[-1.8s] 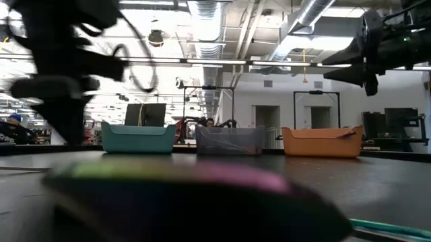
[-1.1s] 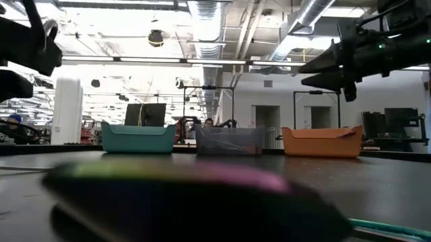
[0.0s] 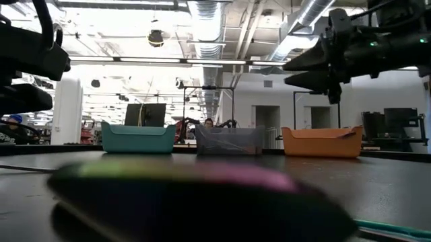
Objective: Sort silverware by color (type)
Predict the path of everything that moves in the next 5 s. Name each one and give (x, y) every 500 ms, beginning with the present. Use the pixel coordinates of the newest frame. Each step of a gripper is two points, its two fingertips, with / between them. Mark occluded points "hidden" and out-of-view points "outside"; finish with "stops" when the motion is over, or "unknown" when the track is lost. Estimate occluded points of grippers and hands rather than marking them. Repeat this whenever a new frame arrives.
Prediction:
iridescent spoon with teal handle: (12, 167) (92, 151) (181, 118) (193, 109) (196, 106) (201, 105) (250, 110) (314, 117) (321, 121) (322, 139) (322, 139)
left gripper: outside (90, 150)/(97, 148) (173, 123)/(178, 118) (186, 113)/(190, 108) (189, 111)/(193, 105) (192, 107)/(196, 101) (175, 114)/(178, 107) (154, 126)/(157, 119) (163, 129)/(166, 125) (160, 130)/(168, 127) (148, 106)/(175, 109)
right gripper: (282, 67)/(284, 81) (248, 61)/(250, 73) (226, 68)/(230, 83) (198, 84)/(204, 100) (198, 95)/(202, 105) (201, 100)/(204, 106) (249, 107)/(252, 111) (314, 115)/(317, 118) (321, 117)/(325, 120) (314, 117)/(323, 119) (306, 92)/(311, 100)

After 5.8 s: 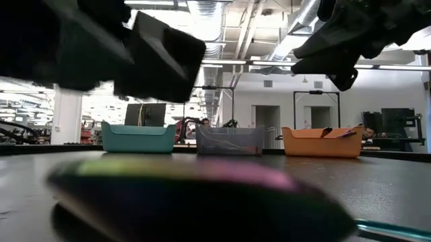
iridescent spoon with green handle: (337, 222) (310, 198) (296, 205) (274, 110) (274, 106) (295, 103) (326, 100) (335, 123) (332, 140) stops
left gripper: (128, 67)/(185, 79) (174, 180)/(212, 171) (176, 180)/(191, 176) (251, 114)/(257, 104) (255, 108)/(261, 99) (266, 104)/(269, 90) (272, 109)/(276, 99) (271, 117)/(276, 111) (254, 136)/(272, 130) (228, 152)/(264, 137) (215, 149)/(258, 122)
right gripper: (294, 53)/(291, 69) (308, 55)/(303, 71) (307, 59)/(302, 75) (286, 64)/(281, 84) (267, 98)/(267, 116) (291, 103)/(293, 111) (323, 103)/(327, 106) (329, 106)/(332, 108) (308, 105)/(314, 106) (299, 82)/(304, 87) (300, 64)/(304, 72)

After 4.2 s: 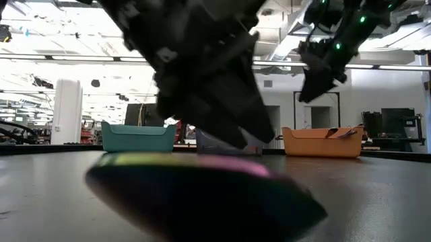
dark iridescent spoon: (205, 196) (205, 196) (205, 196) (222, 198) (290, 205) (290, 205) (290, 205) (290, 205) (262, 185) (282, 120) (305, 117)
left gripper: (244, 148)/(271, 141) (218, 154)/(260, 134) (218, 143)/(258, 111) (222, 149)/(259, 125) (232, 168)/(275, 167) (236, 108)/(264, 107) (223, 86)/(245, 86) (209, 64)/(226, 65) (168, 62)/(183, 64) (165, 54)/(179, 57) (180, 54)/(194, 58)
right gripper: (299, 101)/(306, 102) (298, 70)/(303, 78) (301, 63)/(305, 72) (307, 59)/(309, 68) (314, 58)/(315, 67) (323, 82)/(331, 85) (309, 133)/(337, 135) (295, 185)/(343, 185) (310, 194)/(336, 195) (289, 124)/(297, 127) (295, 111)/(299, 113)

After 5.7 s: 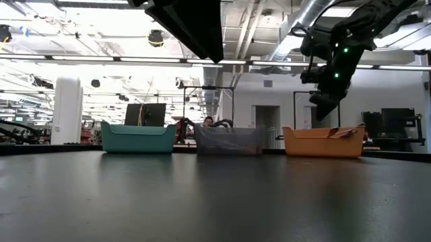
left gripper: (203, 58)/(218, 63) (252, 63)/(269, 67) (276, 95)/(288, 96) (243, 122)/(246, 119) (184, 80)/(185, 77) (135, 51)/(135, 48) (130, 46)/(131, 42) (125, 44)/(125, 40) (119, 50)/(120, 46) (114, 52)/(114, 48) (110, 55)/(110, 51)
right gripper: (317, 118)/(320, 121) outside outside outside outside outside outside (327, 39)/(328, 42) (326, 44)/(327, 48) (331, 51)/(331, 55) (334, 58)/(335, 62)

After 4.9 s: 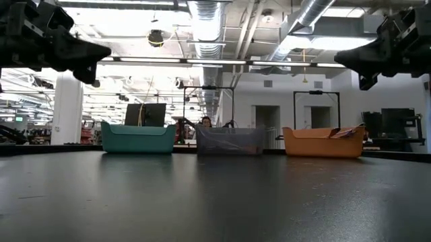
left gripper: (110, 54)/(110, 50) (109, 61)/(110, 56) (110, 65)/(111, 61) stops
right gripper: (334, 56)/(335, 60) (334, 65)/(335, 69) (333, 77)/(333, 80) (330, 78)/(331, 82) stops

